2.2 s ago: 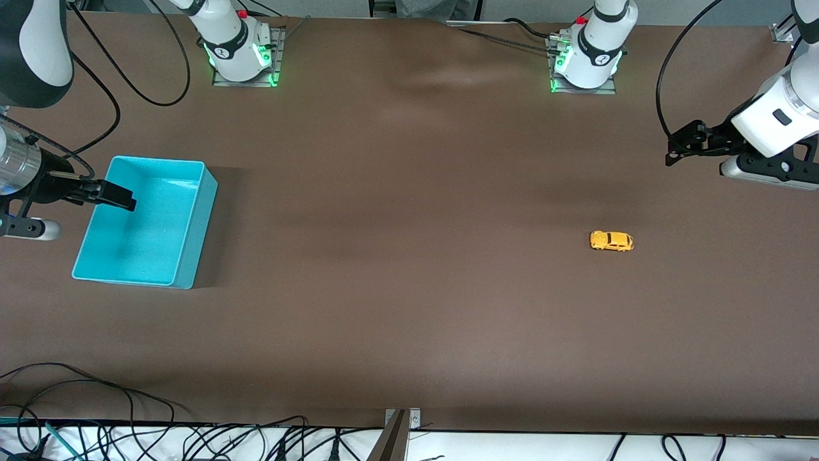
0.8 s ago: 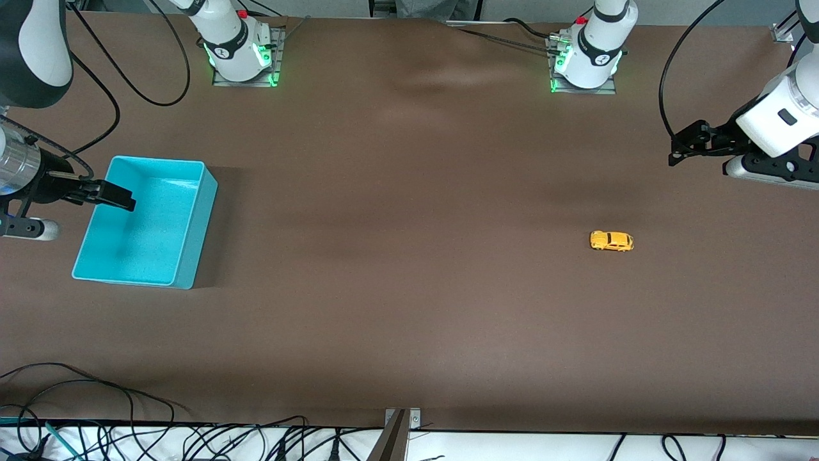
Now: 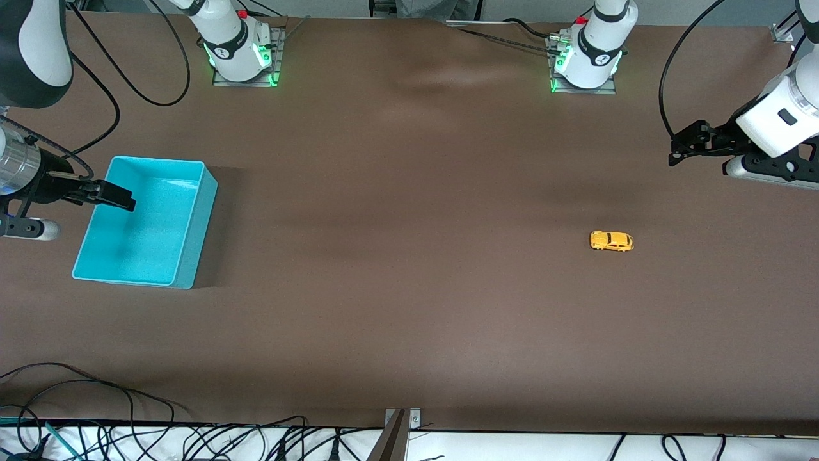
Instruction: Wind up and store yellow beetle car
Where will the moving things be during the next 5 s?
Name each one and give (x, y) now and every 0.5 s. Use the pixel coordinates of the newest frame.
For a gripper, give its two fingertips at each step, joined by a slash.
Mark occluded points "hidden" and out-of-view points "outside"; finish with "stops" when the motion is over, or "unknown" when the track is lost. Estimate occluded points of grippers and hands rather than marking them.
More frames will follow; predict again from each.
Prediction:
robot's left gripper: (672, 161)/(722, 169) (672, 161)/(722, 169) (672, 161)/(722, 169) (672, 161)/(721, 169) (672, 161)/(722, 169) (672, 161)/(722, 169) (674, 161)/(723, 169) (670, 164)/(718, 171) (657, 167)/(703, 177) (639, 193)/(674, 218) (624, 208)/(641, 242)

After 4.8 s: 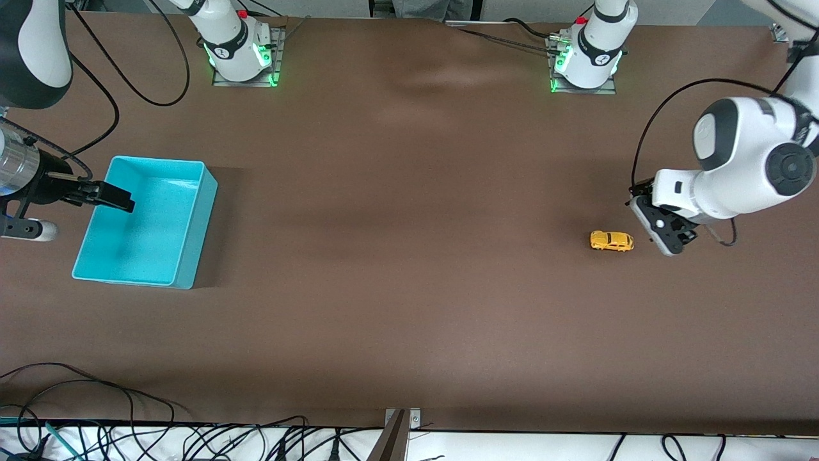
yellow beetle toy car: (612, 241) (612, 241) (612, 241) (612, 240) (618, 239) (628, 239) (662, 241) (685, 241) (682, 242) (652, 240) (508, 238)
robot's left gripper: (630, 204)/(653, 236) (618, 219)/(627, 252) (609, 223)/(614, 254) (611, 231)/(613, 249) (611, 233)/(612, 248) (626, 233)/(628, 248) (663, 235)/(664, 250) (689, 236)/(691, 251) (691, 233)/(694, 251) (710, 220)/(713, 254) (709, 229)/(713, 264)

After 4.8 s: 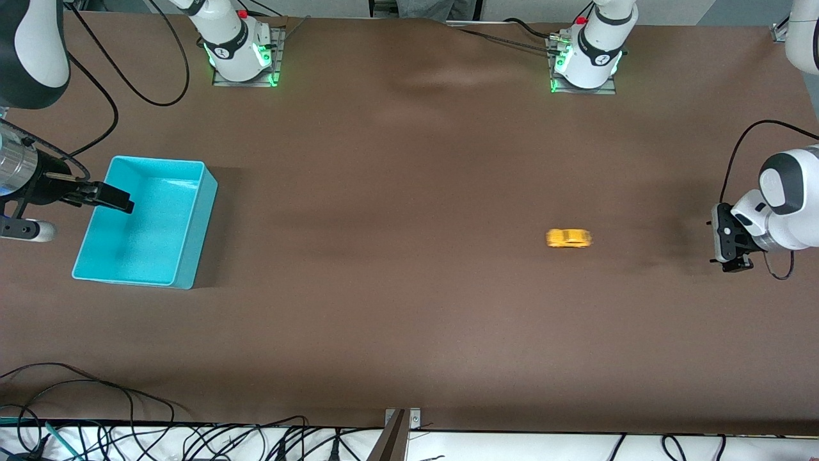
yellow beetle toy car: (569, 238) (370, 239) (273, 242) (237, 246) (237, 246) (237, 246) (237, 246) (237, 246) (237, 247) (236, 250) (225, 251)
robot's left gripper: (711, 226)/(715, 260) (699, 232)/(704, 269) (686, 230)/(693, 268) (681, 223)/(698, 261) (648, 204)/(680, 235) (632, 173)/(679, 190) (652, 167)/(703, 177) (652, 166)/(702, 174) (656, 163)/(705, 169) (658, 145)/(707, 150) (675, 161)/(728, 165)
robot's right gripper: (84, 202)/(129, 208) (84, 202)/(129, 208) (84, 202)/(129, 208) (84, 203)/(130, 208) (113, 227)/(157, 211) (153, 253)/(180, 221) (198, 268)/(211, 233) (221, 263)/(229, 230) (235, 264)/(241, 232) (238, 257)/(241, 243) (227, 258)/(230, 242)

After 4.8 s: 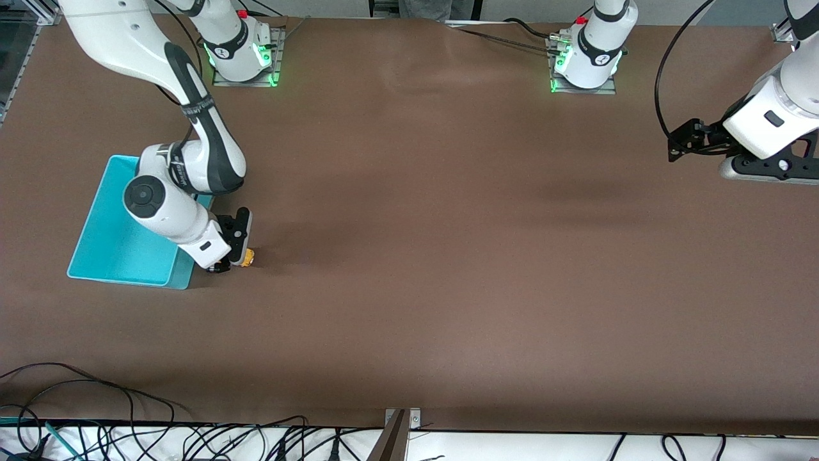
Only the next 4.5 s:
yellow beetle toy car: (233, 255) (206, 244) (179, 233) (155, 222) stops
robot's right gripper: (234, 261)/(237, 246) (180, 250)/(186, 233) (138, 233)/(146, 218) (153, 229)/(161, 215) (155, 229)/(163, 216) (155, 230)/(163, 216) (139, 243)/(158, 213) (76, 236)/(114, 208) (61, 217)/(111, 209) (71, 206)/(118, 207)

